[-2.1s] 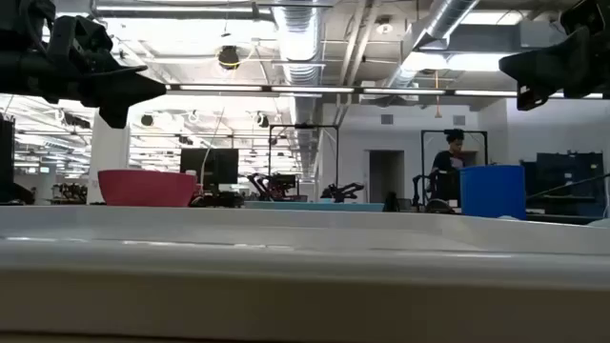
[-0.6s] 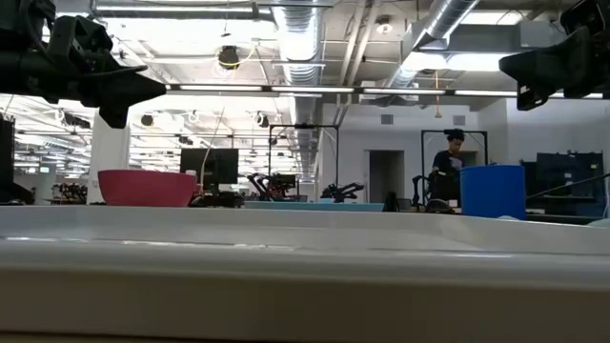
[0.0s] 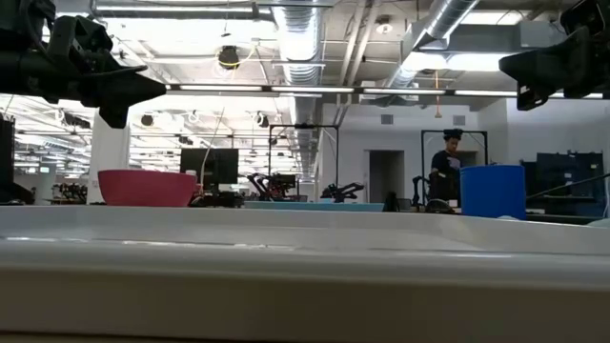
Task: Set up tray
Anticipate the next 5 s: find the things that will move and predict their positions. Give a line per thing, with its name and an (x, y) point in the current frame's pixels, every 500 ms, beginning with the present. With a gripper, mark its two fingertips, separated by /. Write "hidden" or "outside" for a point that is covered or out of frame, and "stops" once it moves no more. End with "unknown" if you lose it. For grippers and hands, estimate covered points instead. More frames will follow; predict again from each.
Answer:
robot's left gripper: (165, 89)/(165, 89) (165, 89)/(165, 89) (165, 89)/(165, 89) (165, 89)/(165, 89) (166, 62)/(166, 62) (163, 46)/(163, 46) (167, 83)/(167, 83) (164, 90)/(164, 90) (165, 92)/(165, 92) (166, 98)/(166, 98) (164, 100)/(164, 100)
robot's right gripper: (500, 66)/(500, 66) (499, 66)/(499, 66) (499, 66)/(499, 66) (500, 66)/(500, 66) (499, 66)/(499, 66) (499, 66)/(499, 66) (499, 66)/(499, 66) (500, 66)/(500, 66) (501, 44)/(501, 44) (503, 14)/(503, 14) (500, 13)/(498, 15)

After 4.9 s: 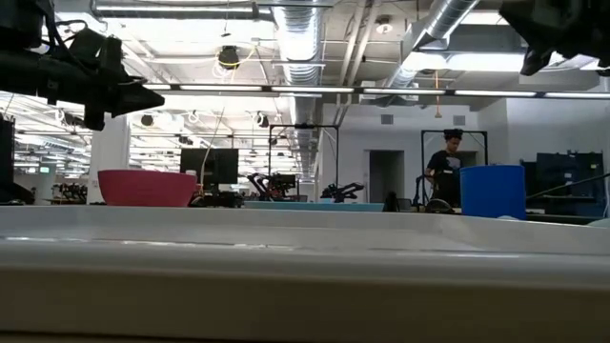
blue cup: (493, 199) (493, 199) (493, 199) (493, 199) (493, 199) (461, 176) (421, 146) (398, 146) (401, 188) stops
robot's left gripper: (164, 100)/(164, 100) (166, 90)/(166, 90) (159, 56)/(159, 56) (152, 35)/(152, 35) (151, 42)/(151, 42) (155, 51)/(155, 51) (155, 50)/(155, 50) (156, 51)/(156, 51) stops
robot's right gripper: (501, 8)/(500, 9) (474, 77)/(476, 83) (459, 107)/(463, 114) (476, 137)/(482, 140) (480, 182)/(487, 182) (478, 194)/(478, 194) (391, 107)/(391, 108) (407, 156)/(405, 156) (396, 185)/(395, 186) (416, 162)/(413, 164) (389, 72)/(385, 78)

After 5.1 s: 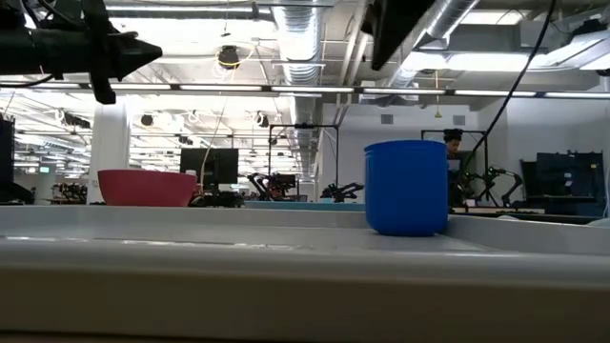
light blue plate: (314, 211) (314, 211) (314, 211) (314, 211) (314, 211) (314, 211) (314, 211) (314, 209) (315, 205) (315, 211) (285, 191)
robot's left gripper: (161, 51)/(161, 51) (160, 77)/(160, 77) (160, 71)/(160, 71) stops
robot's right gripper: (374, 67)/(371, 71) (322, 96)/(325, 98) (289, 143)/(292, 145) (286, 152)/(289, 154) (273, 180)/(275, 181) (274, 187)/(276, 188) (273, 187)/(277, 188) (270, 186)/(274, 187) (271, 209)/(276, 209) (273, 211)/(277, 211) (278, 212)/(279, 212)

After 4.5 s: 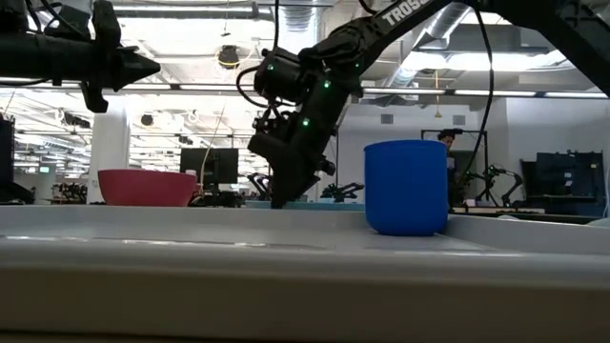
light blue plate: (315, 211) (285, 191) (256, 172) (247, 181) (242, 197) (237, 213) stops
robot's left gripper: (159, 66)/(159, 66) (159, 67)/(159, 67) (159, 67)/(159, 67) (159, 67)/(159, 67) (161, 78)/(161, 78) (164, 103)/(164, 103) stops
robot's right gripper: (273, 211)/(277, 211) (278, 212)/(279, 212) (236, 151)/(237, 151) (250, 115)/(250, 115) (260, 115)/(260, 115) (271, 101)/(272, 112) (242, 103)/(249, 114) (243, 177)/(244, 177) (293, 248)/(293, 248) (336, 262)/(336, 262) (261, 147)/(261, 147)

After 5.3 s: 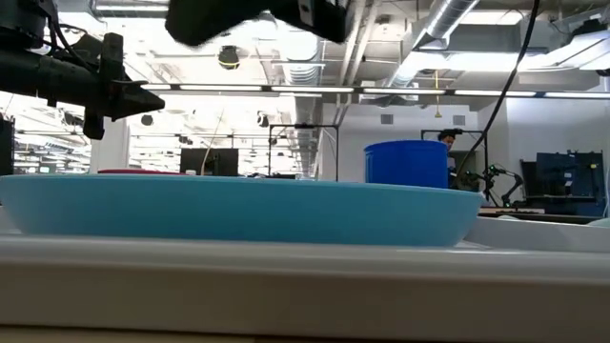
robot's left gripper: (164, 105)/(164, 105) (164, 105)/(164, 105) (164, 105)/(164, 105) (164, 105)/(164, 105) (164, 105)/(164, 105) (164, 105)/(164, 105) (164, 105)/(164, 105) (164, 105)/(164, 105) (166, 79)/(166, 79) (144, 51)/(145, 47) (150, 64)/(153, 57)
robot's right gripper: (190, 45)/(190, 45) (201, 81)/(201, 81) outside outside outside outside outside outside outside outside (519, 62)/(514, 69)

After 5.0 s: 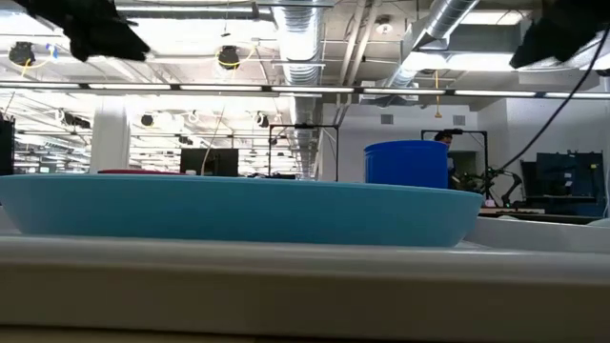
pink bowl: (147, 193) (147, 193) (147, 193) (147, 193) (167, 166) (202, 49) (195, 76) (254, 107) (280, 146) (272, 143) (265, 140)
robot's left gripper: (150, 64)/(153, 57) (166, 125)/(170, 121) (166, 180)/(170, 182) (166, 183)/(170, 186) (180, 165)/(180, 165) outside (75, 34)/(73, 34) (189, 61)/(187, 61) (229, 74)/(207, 66) (177, 67)/(132, 44) outside
robot's right gripper: (519, 62)/(514, 69) (489, 40)/(480, 51) (464, 77)/(458, 84) (465, 76)/(458, 84) (465, 76)/(458, 84) (465, 76)/(458, 84) (463, 69)/(456, 77) stops

